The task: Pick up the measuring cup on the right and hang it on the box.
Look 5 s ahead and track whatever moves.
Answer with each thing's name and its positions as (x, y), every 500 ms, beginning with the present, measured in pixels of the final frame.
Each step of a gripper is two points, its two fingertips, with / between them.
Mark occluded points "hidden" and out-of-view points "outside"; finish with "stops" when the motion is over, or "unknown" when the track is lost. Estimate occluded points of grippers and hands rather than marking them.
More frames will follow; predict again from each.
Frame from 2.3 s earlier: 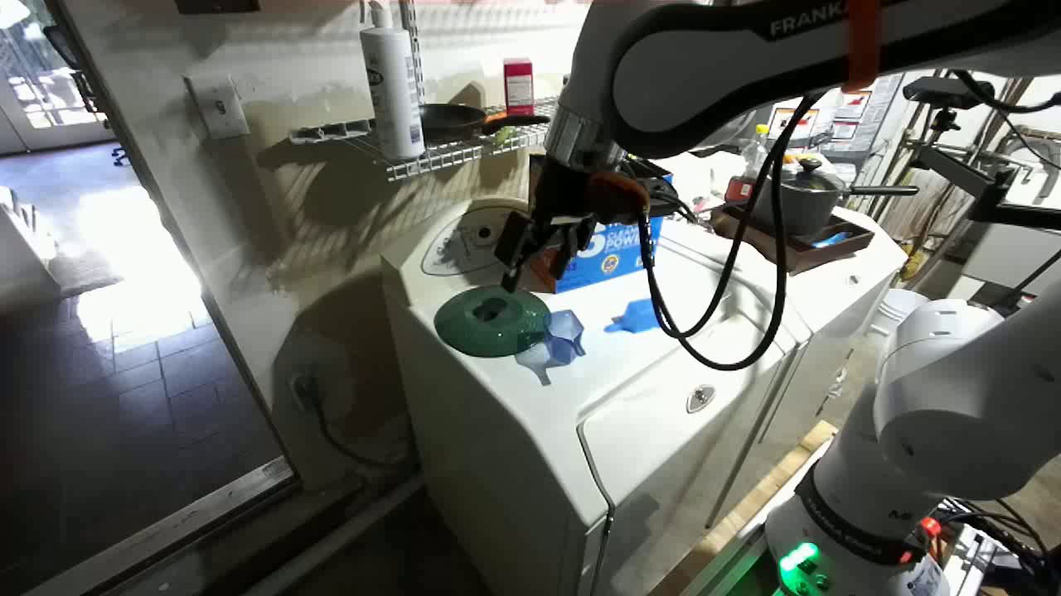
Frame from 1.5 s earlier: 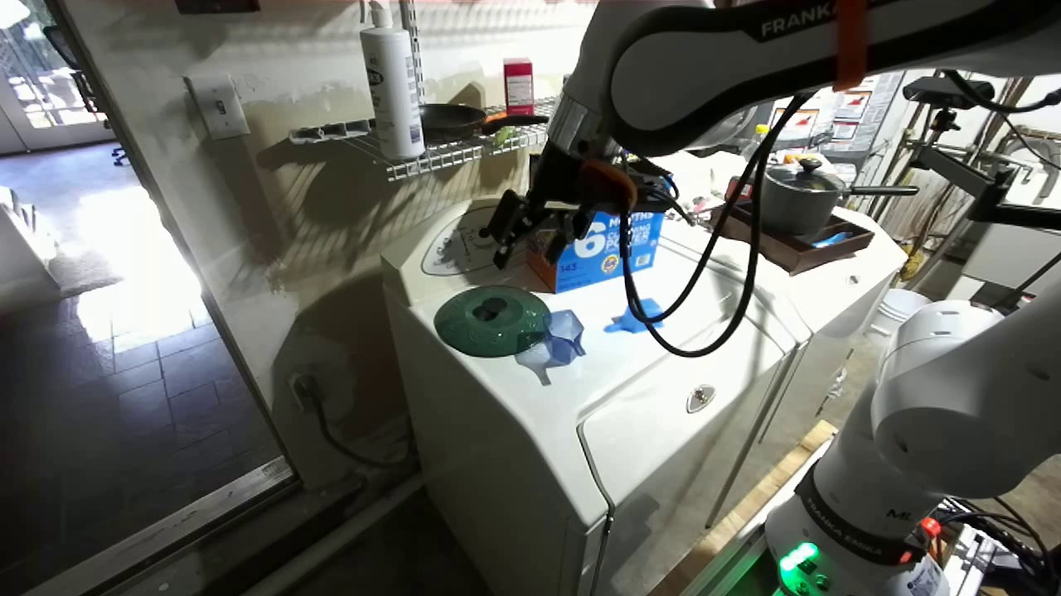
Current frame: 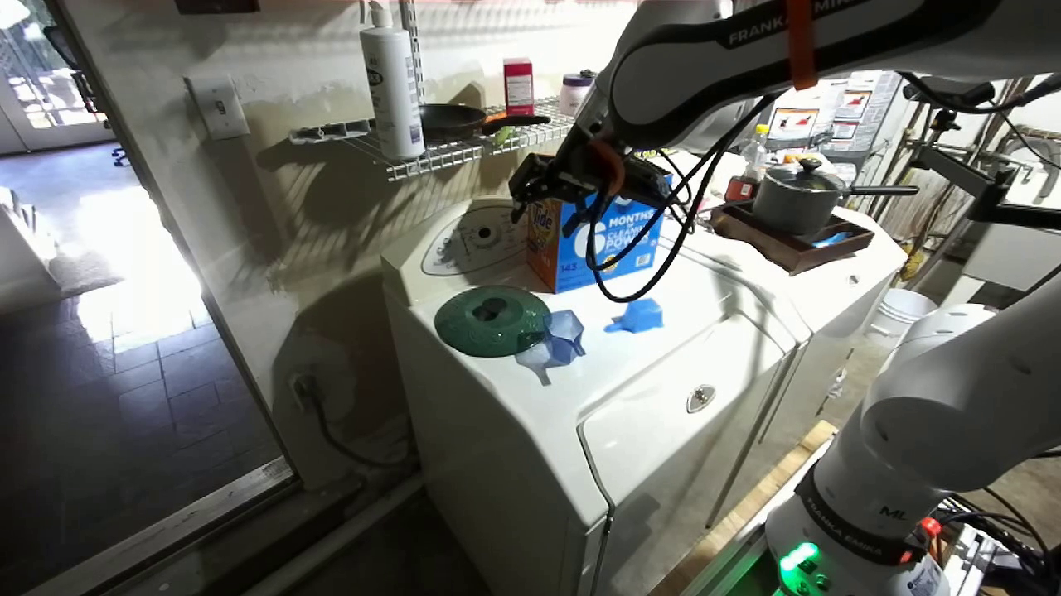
gripper: (564, 233)/(516, 220) (563, 234)/(515, 221) (576, 251)/(527, 237) (630, 316)/(577, 311) (698, 319)/(643, 320) (695, 319)/(641, 318) (681, 317)/(631, 311) (690, 330)/(642, 326) (684, 306)/(639, 300) stops

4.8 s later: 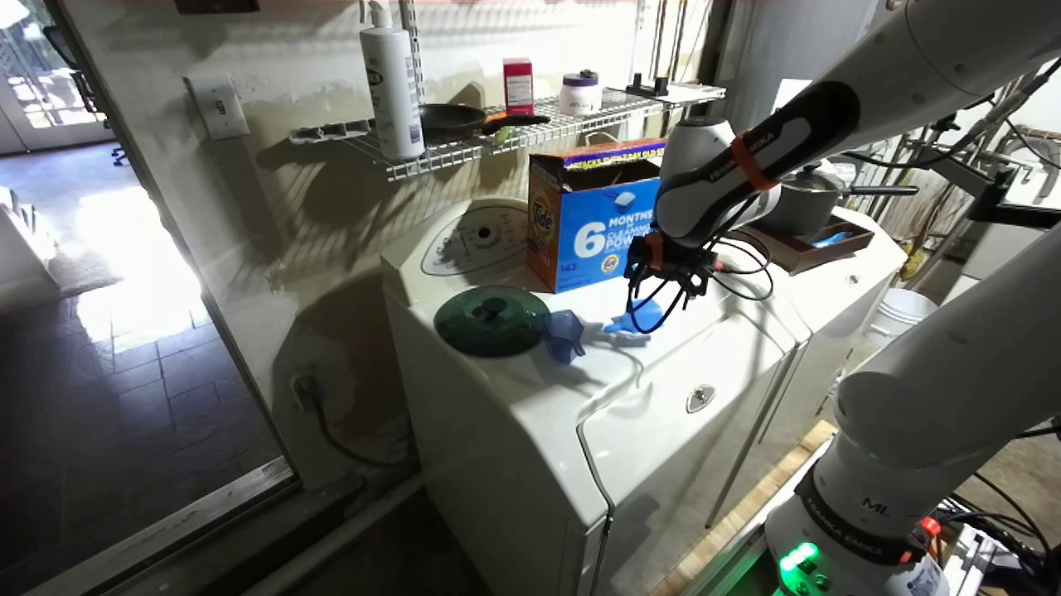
gripper: (682, 306)/(639, 296) (672, 306)/(631, 293) (663, 312)/(625, 297) (659, 314)/(621, 298) (660, 319)/(623, 305) (658, 316)/(630, 305) (661, 308)/(633, 298) (666, 304)/(641, 297) (668, 299)/(644, 294) (678, 291)/(652, 287) (675, 286)/(635, 278)

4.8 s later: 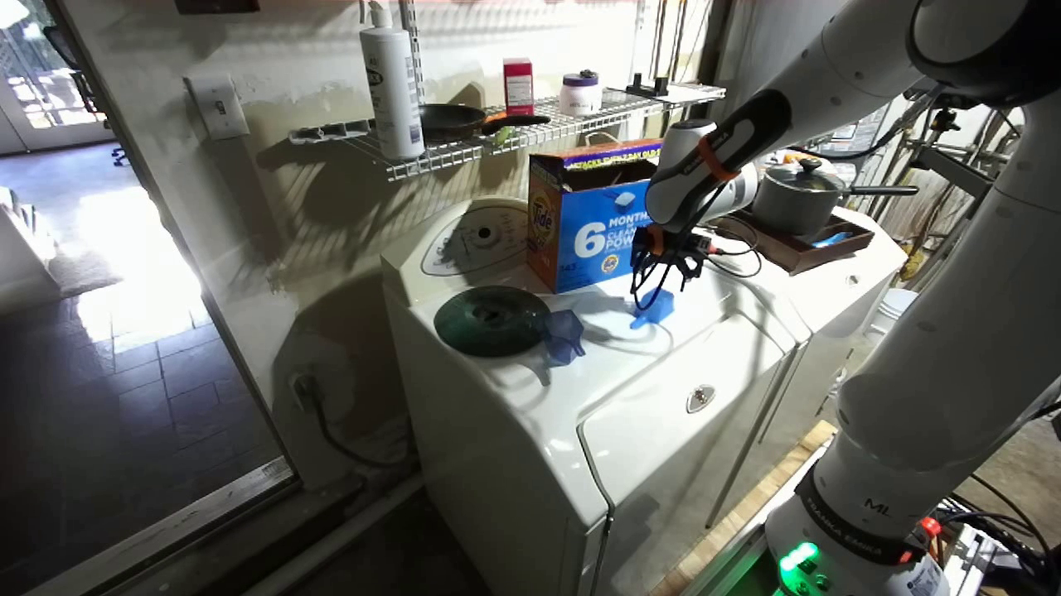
gripper: (680, 288)/(644, 282) (659, 293)/(619, 283) (658, 312)/(615, 304) (662, 301)/(620, 298) (659, 302)/(618, 300) (663, 300)/(622, 299) (685, 301)/(643, 299) (686, 297)/(646, 292) (675, 295)/(636, 289) (665, 282)/(627, 277) (671, 291)/(632, 287)

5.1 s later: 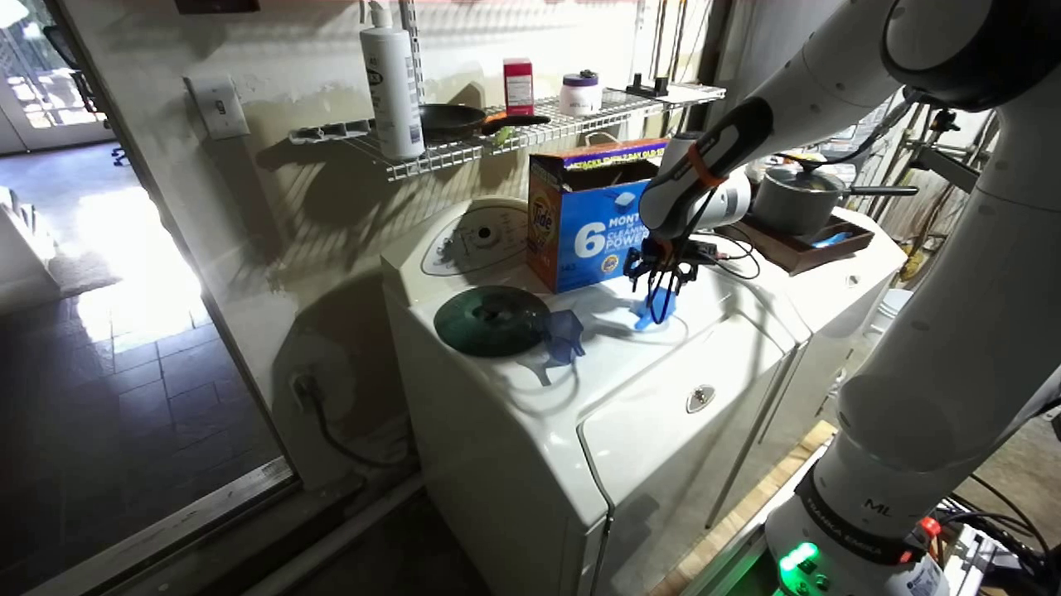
light blue measuring cup: (657, 308) (660, 308) (662, 308) (664, 307) (664, 303) (668, 295) (673, 287) (678, 280) (681, 261) (680, 238) (676, 233)
gripper: (675, 293)/(635, 290) (687, 301)/(645, 297) (684, 305)/(650, 301) (676, 302)/(654, 300) (677, 297)/(656, 296) (682, 285)/(661, 286) (682, 284)/(661, 285) (687, 279)/(666, 282) (702, 249)/(683, 257) (697, 222)/(682, 232) (688, 228)/(675, 239)

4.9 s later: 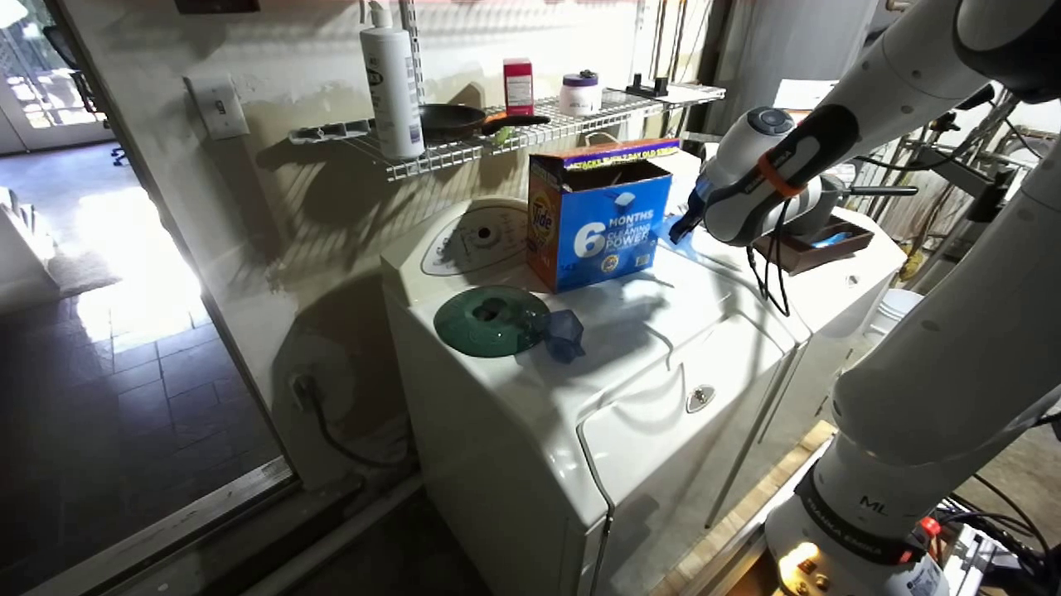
light blue measuring cup: (675, 233) (678, 232) (686, 214) (683, 207) (687, 197) (692, 186) (695, 176) (692, 170) (691, 169) stops
gripper: (687, 229)/(674, 240) (689, 227)/(676, 239) (700, 209)/(686, 221) (693, 204)/(680, 217) (698, 193)/(685, 207) (703, 181)/(690, 194) (709, 173)/(696, 186) (705, 165)/(694, 179) (704, 165)/(693, 179) (703, 165)/(691, 178) (695, 167)/(685, 181)

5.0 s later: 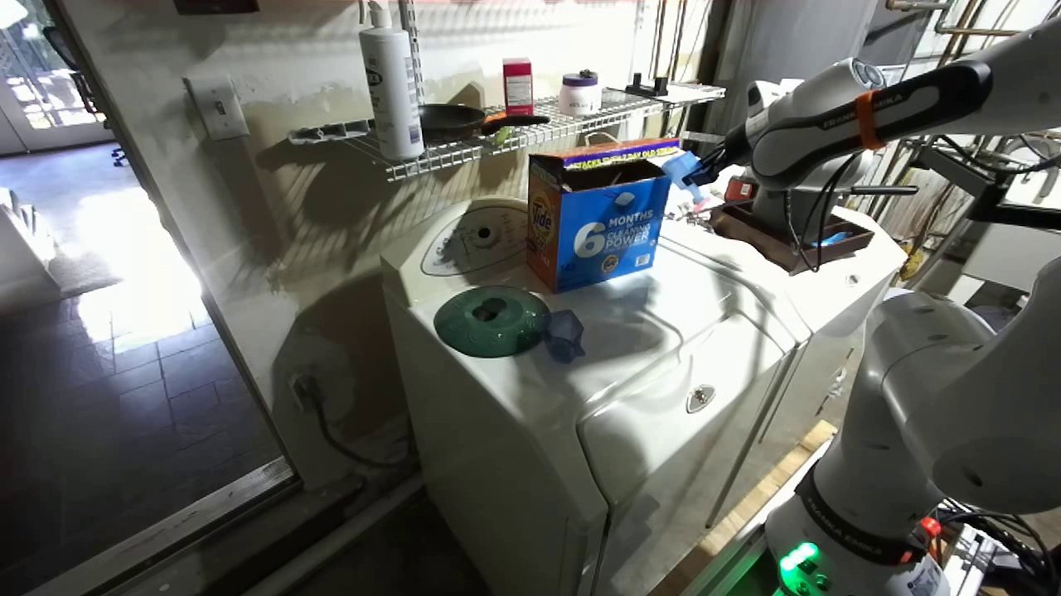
light blue measuring cup: (683, 171) (684, 168) (685, 166) (680, 167) (677, 167) (675, 167) (673, 167) (673, 167) (673, 169) (671, 184) (670, 192)

